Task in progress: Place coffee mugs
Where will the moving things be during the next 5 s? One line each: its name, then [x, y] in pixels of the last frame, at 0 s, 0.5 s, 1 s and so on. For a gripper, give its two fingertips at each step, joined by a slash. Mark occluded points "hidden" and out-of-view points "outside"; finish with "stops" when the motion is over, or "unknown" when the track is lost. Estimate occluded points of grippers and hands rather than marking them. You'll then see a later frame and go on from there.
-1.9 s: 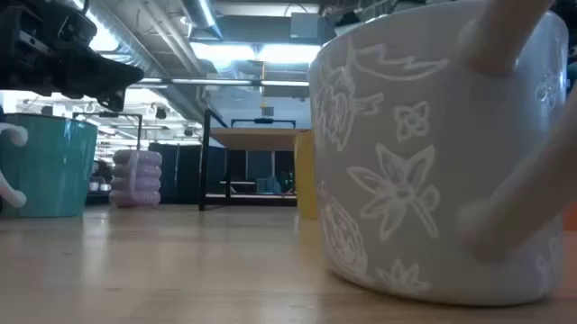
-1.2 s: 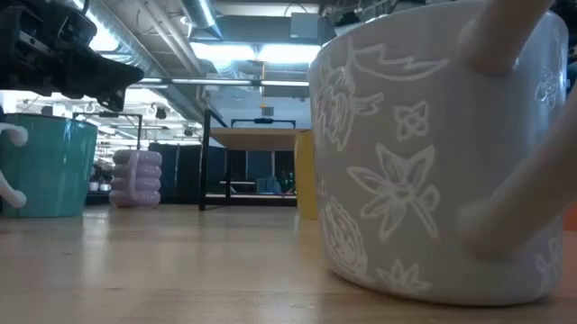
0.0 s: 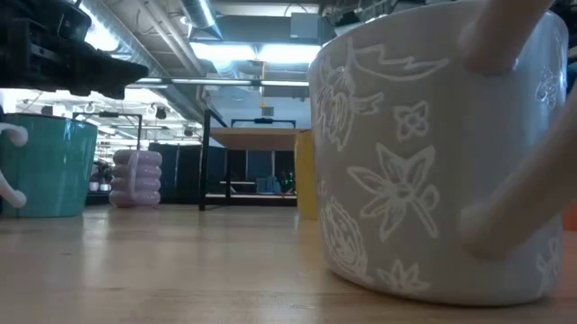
yellow mug: [331, 175] [331, 175] [331, 175] [331, 175] [331, 175] [331, 175] [331, 175] [331, 175] [337, 173] [342, 172] [325, 102]
robot's left gripper: [146, 72]/[146, 72] outside outside outside [295, 29]/[299, 10] [309, 121]/[320, 105] [330, 155]/[344, 146] [342, 157]/[357, 148] [367, 158]/[374, 155] [373, 149]/[375, 149] [353, 59]/[354, 57]

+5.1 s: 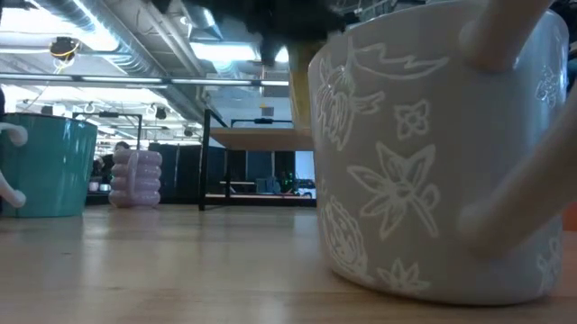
yellow mug: [322, 88] [276, 39] [257, 67] [250, 100] [251, 107] stops
robot's left gripper: [343, 29]/[343, 26] outside [263, 40]/[263, 39] [254, 80]/[254, 79] [255, 93]/[255, 92] [252, 98]/[253, 95] [239, 92]/[240, 89] [239, 26]/[238, 19] outside [283, 1]/outside [291, 8]/outside
robot's right gripper: [466, 58]/[466, 58] [466, 58]/[466, 58] [466, 58]/[466, 58] [466, 58]/[466, 58] [466, 58]/[466, 58] [466, 58]/[466, 58] [466, 58]/[466, 58] [465, 58]/[465, 58] [456, 63]/[456, 63] [470, 20]/[469, 20] [478, 7]/[478, 7]

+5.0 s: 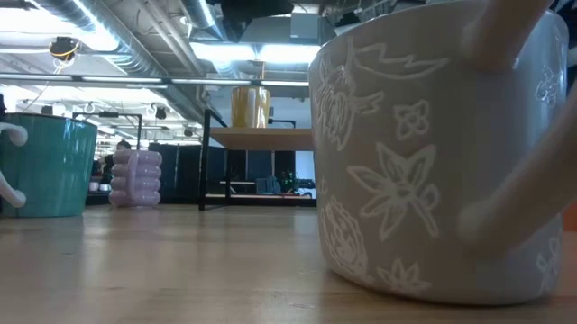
robot's right gripper: [478, 7]/[478, 7] [533, 36]/[533, 36] [552, 93]/[556, 106] [552, 140]/[554, 142] [540, 152]/[539, 152] [467, 139]/[466, 139] [433, 154]/[433, 154] [429, 156]/[427, 157] [428, 141]/[423, 146] [445, 49]/[437, 67] [509, 110]/[488, 125]

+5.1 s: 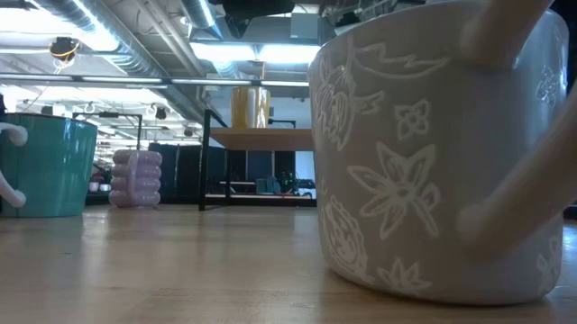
orange mug: hidden hidden hidden hidden hidden hidden hidden [323, 86] [298, 105] [291, 110] [290, 111]
robot's left gripper: [292, 6]/outside [292, 8]/outside [292, 9]/outside [292, 11]/outside [292, 13]/[292, 2] outside outside outside stops
robot's right gripper: [510, 127]/[489, 140] [490, 143]/[470, 155] [471, 160]/[453, 167] [458, 170]/[451, 172] [453, 163]/[450, 164] [417, 90]/[417, 91] [362, 23]/[361, 23] [303, 50]/[303, 51] [277, 80]/[277, 80] [274, 92]/[274, 92] [275, 99]/[275, 99]

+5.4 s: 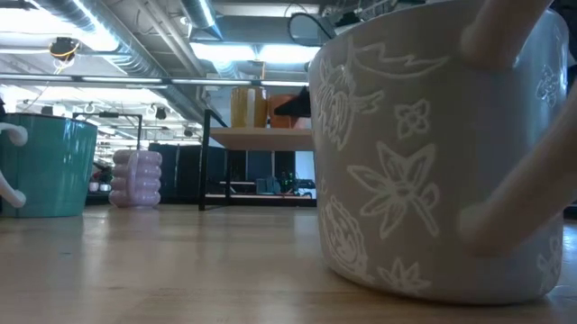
robot's left gripper: outside outside outside outside outside outside outside outside [236, 9]/outside [174, 37]/[181, 18] [141, 97]/[151, 93]
robot's right gripper: [275, 105]/[275, 106] [280, 106]/[281, 109] [287, 105]/[289, 108] [300, 98]/[303, 101] [299, 101]/[301, 103] [300, 95]/[303, 97] outside/[369, 3] outside outside outside outside/[427, 16]

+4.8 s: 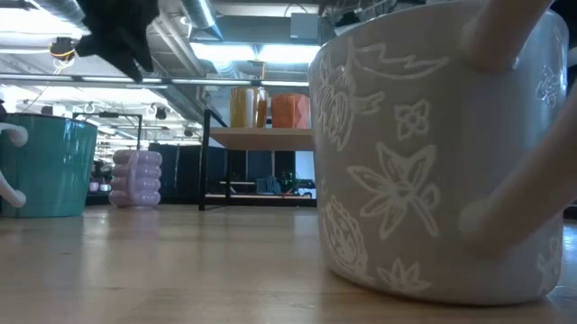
lilac ribbed mug: [136, 179] [136, 179] [136, 179] [138, 179] [140, 155] [160, 91] [202, 52] [255, 102] [283, 155] [302, 163] [321, 172]
robot's left gripper: [140, 80]/[150, 72] [144, 122]/[152, 120] [149, 151]/[157, 150] [149, 162]/[152, 162] [145, 144]/[146, 144] [150, 91]/[151, 90] outside [261, 91]/[262, 89] [319, 121]/[321, 120] [340, 139]/[346, 134] [335, 102]/[347, 89]
robot's right gripper: outside/[440, 2] [421, 3]/[425, 20] [422, 8]/[426, 23] [420, 7]/[424, 22] [422, 8]/[425, 23] [441, 22]/[440, 34] [445, 3]/[439, 17] [456, 47]/[447, 67] [455, 54]/[447, 72] [456, 58]/[448, 75] [450, 59]/[442, 77]

